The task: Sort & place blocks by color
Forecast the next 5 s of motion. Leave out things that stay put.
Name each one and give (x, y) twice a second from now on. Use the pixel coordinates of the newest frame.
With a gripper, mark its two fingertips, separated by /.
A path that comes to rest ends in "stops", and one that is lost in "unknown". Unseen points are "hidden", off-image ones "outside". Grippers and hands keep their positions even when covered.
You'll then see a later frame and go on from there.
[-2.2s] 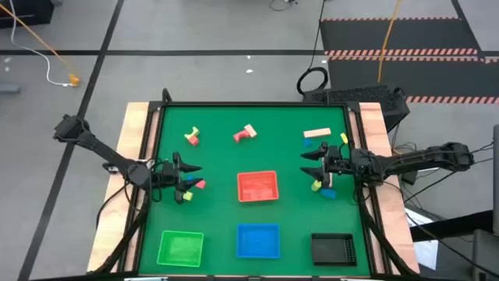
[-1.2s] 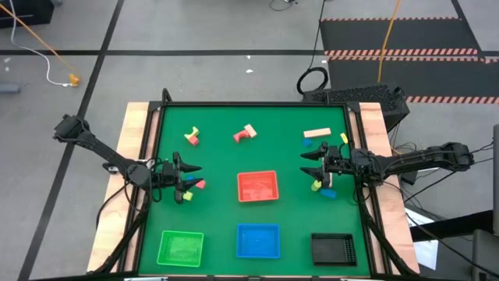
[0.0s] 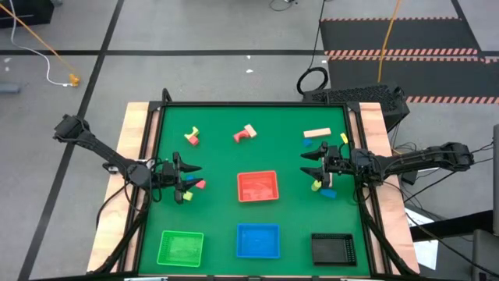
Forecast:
small blue block: (189, 179) (189, 179) (189, 179) (189, 179) (189, 179) hidden hidden hidden hidden hidden (216, 195)
robot's left gripper: (202, 170)/(203, 179) (202, 170)/(203, 180) (202, 169)/(203, 179) (200, 166)/(200, 176) (205, 158)/(207, 167) (208, 177)/(209, 185) (197, 181)/(197, 190) (191, 174)/(192, 185) (190, 174)/(192, 185) (192, 176)/(194, 179) (217, 183)/(218, 187)

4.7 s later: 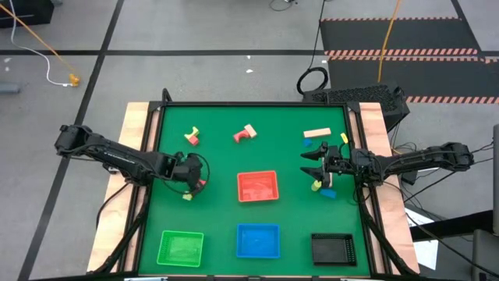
small blue block: hidden (216, 195) (218, 223) (235, 229) (252, 236) stops
robot's left gripper: (199, 172)/(201, 175) (220, 195)/(221, 199) (223, 223)/(223, 227) (241, 236)/(241, 240) (256, 235)/(256, 241) (258, 233)/(258, 241) (259, 225)/(260, 237) (223, 194)/(230, 206) (196, 179)/(207, 186) stops

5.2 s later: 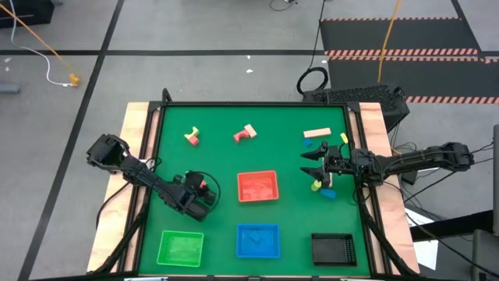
red cube: (201, 183) (213, 185) (242, 187) (249, 185) stops
plain wooden block: (327, 179) (327, 179) (327, 179) (327, 179) (327, 179) (327, 179) (327, 179) (326, 179) (325, 178) (318, 174) (312, 170)
robot's left gripper: (200, 182)/(206, 184) (213, 178)/(217, 181) (244, 184)/(246, 190) (252, 183)/(255, 189) (253, 183)/(256, 190) (254, 184)/(257, 193) (254, 185)/(256, 195) (251, 187)/(253, 198) (250, 188)/(252, 199) stops
robot's right gripper: (300, 169)/(301, 157) (300, 169)/(301, 157) (300, 169)/(301, 157) (306, 162)/(304, 151) (311, 157)/(308, 146) (298, 156)/(301, 147) (317, 161)/(328, 160) (323, 178)/(336, 176) (314, 178)/(326, 175) (321, 178)/(326, 176) (309, 167)/(313, 165)

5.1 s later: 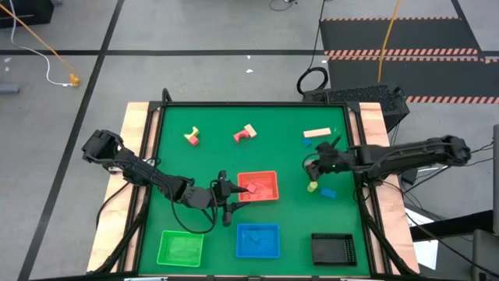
plain wooden block: (311, 169) (308, 199) (322, 239) (328, 253) stops
robot's left gripper: (249, 192)/(250, 203) (247, 191)/(249, 202) (248, 186)/(250, 197) (247, 185)/(250, 195) (245, 184)/(247, 195) (218, 178)/(222, 186) (188, 188)/(195, 193) (184, 192)/(192, 196) (185, 194)/(189, 197) (200, 202)/(204, 206) (184, 245)/(187, 251)
robot's right gripper: (305, 165)/(308, 163) (298, 196)/(297, 193) (319, 248)/(320, 246) (322, 254)/(326, 251) (323, 256)/(326, 252) (306, 228)/(301, 218) (292, 204)/(291, 189) stops

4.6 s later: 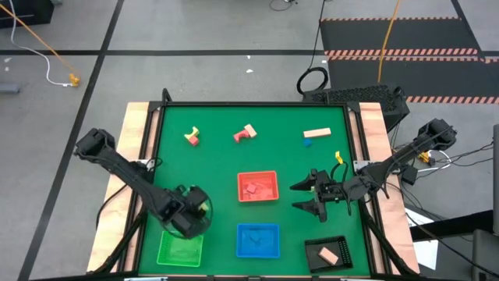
yellow-green cube: (203, 206) hidden hidden hidden hidden hidden (173, 246) stops
robot's left gripper: (202, 207)/(206, 212) (177, 248)/(180, 254) (167, 243)/(171, 252) (171, 247)/(175, 255) (199, 226)/(201, 233) (226, 162)/(230, 168) (229, 141)/(237, 151) (233, 134)/(241, 142) (231, 130)/(241, 138) (235, 135)/(240, 139) (240, 136)/(243, 140)
robot's right gripper: (292, 203)/(290, 188) (292, 203)/(290, 187) (292, 203)/(290, 187) (286, 184)/(289, 171) (282, 171)/(286, 157) stops

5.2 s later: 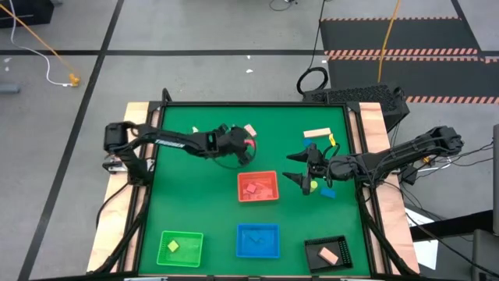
red arch block: (247, 144) (251, 183) (255, 188) (257, 190) (261, 189) stops
robot's left gripper: (245, 141)/(248, 145) (255, 178)/(257, 183) (255, 185)/(257, 191) (255, 185)/(257, 191) (255, 179)/(260, 188) (225, 154)/(233, 162) (195, 147)/(207, 149) (200, 155)/(210, 154) (203, 159)/(213, 158) (192, 148)/(202, 144) (189, 143)/(198, 137)

